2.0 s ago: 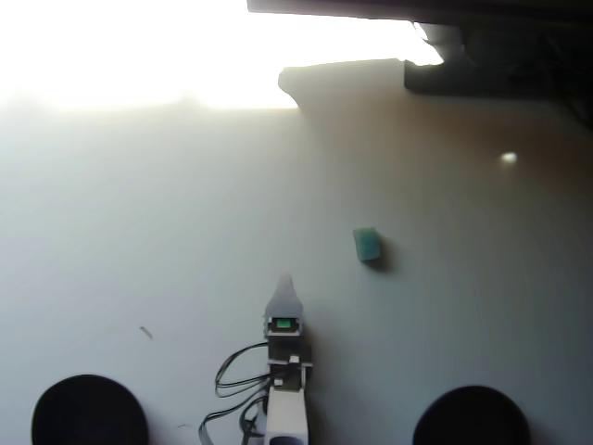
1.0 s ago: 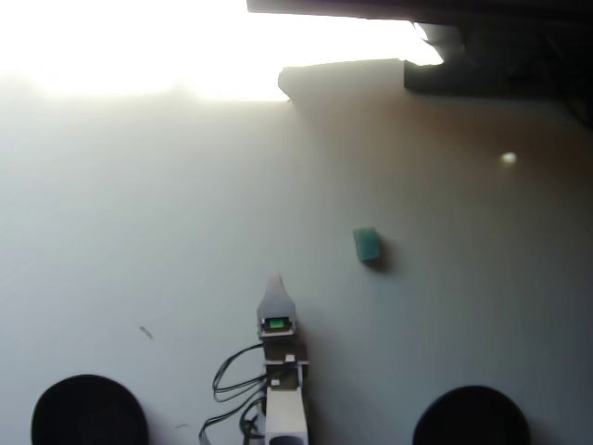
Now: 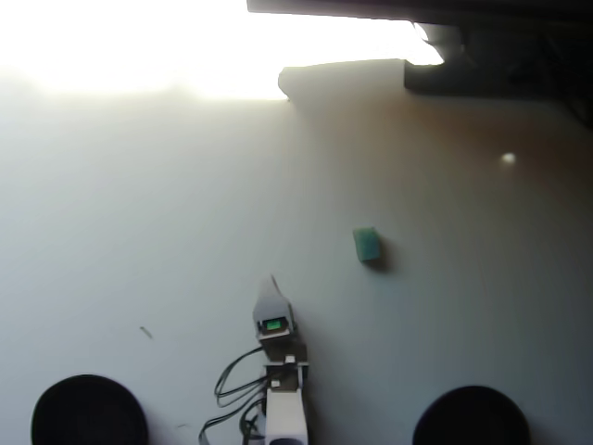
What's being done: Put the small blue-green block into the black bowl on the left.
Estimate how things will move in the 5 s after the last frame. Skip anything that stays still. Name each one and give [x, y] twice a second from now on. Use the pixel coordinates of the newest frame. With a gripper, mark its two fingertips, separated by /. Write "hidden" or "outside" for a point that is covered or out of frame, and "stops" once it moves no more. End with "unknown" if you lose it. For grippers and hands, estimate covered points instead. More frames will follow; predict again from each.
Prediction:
small blue-green block: [367, 244] [367, 244] [367, 244] [367, 244] [368, 243] [363, 240] [345, 231] [299, 229] [211, 244] [133, 290] [106, 344]
gripper: [276, 273]/[280, 300] [283, 268]/[297, 293] [306, 249]/[329, 271] [343, 222]/[367, 245] [347, 215]/[371, 237] [370, 219]/[384, 235] [357, 222]/[364, 229] [290, 212]/[298, 217] [194, 232]/[204, 232] [122, 273]/[132, 269] [85, 362]/[92, 354]

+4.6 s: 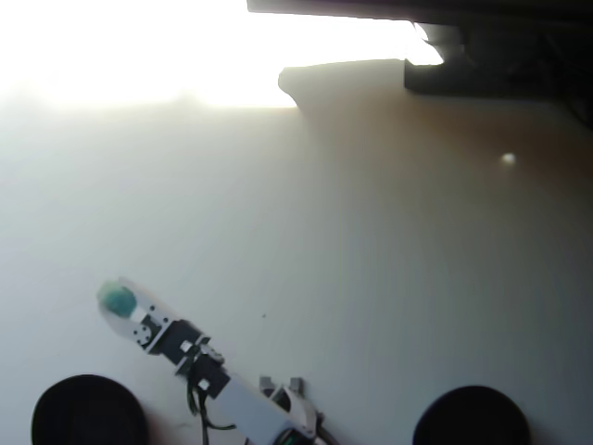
small blue-green block: [118, 299] [103, 355] [88, 410] [79, 443] hidden [78, 433] stops
gripper: [108, 290]/[118, 285] [83, 376]/[91, 367] outside/[77, 439] outside/[77, 438] outside/[83, 434] [85, 352]/[107, 346] [192, 257]/[204, 272] [272, 263]/[271, 282] [285, 276]/[282, 300] [293, 281]/[287, 307] [288, 274]/[283, 300]

